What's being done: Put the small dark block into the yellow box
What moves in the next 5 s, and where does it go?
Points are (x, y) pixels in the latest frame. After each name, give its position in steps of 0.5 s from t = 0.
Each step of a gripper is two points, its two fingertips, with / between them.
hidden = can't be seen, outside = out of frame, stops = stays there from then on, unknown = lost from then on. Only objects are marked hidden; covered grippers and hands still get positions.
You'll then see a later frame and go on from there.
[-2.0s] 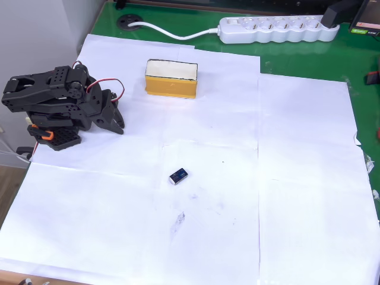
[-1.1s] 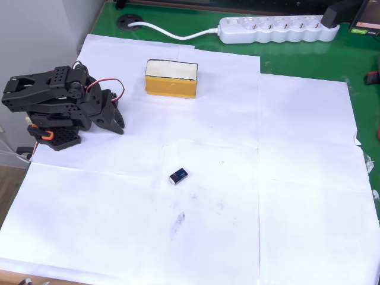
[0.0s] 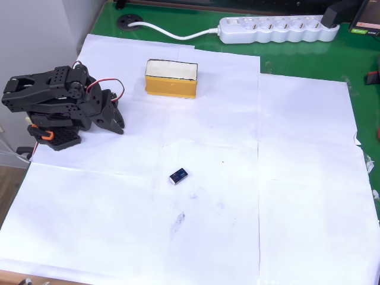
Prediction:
black robot gripper: (123, 134)/(124, 127) (128, 132)/(129, 125) (147, 124)/(147, 118) (163, 128)/(164, 123) (177, 158)/(178, 153) (181, 168)/(182, 163) (173, 166)/(175, 159) (169, 163)/(181, 153) (163, 167)/(181, 168) (163, 170)/(182, 175) (167, 170)/(181, 175)

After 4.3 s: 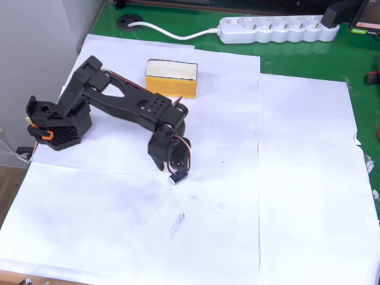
small dark block: (178, 176) (177, 176) (175, 176) (174, 175) (179, 172) (188, 132) (194, 92) (184, 56) (172, 54) (177, 67) hidden
black robot gripper: (162, 170)/(182, 175) (165, 170)/(181, 175) (168, 170)/(181, 175) (172, 170)/(181, 175) (175, 167)/(185, 170) (182, 132)/(192, 129) (187, 96)/(195, 86) (178, 62)/(180, 50) (168, 60)/(169, 49) (172, 67)/(173, 53) (175, 67)/(174, 58)

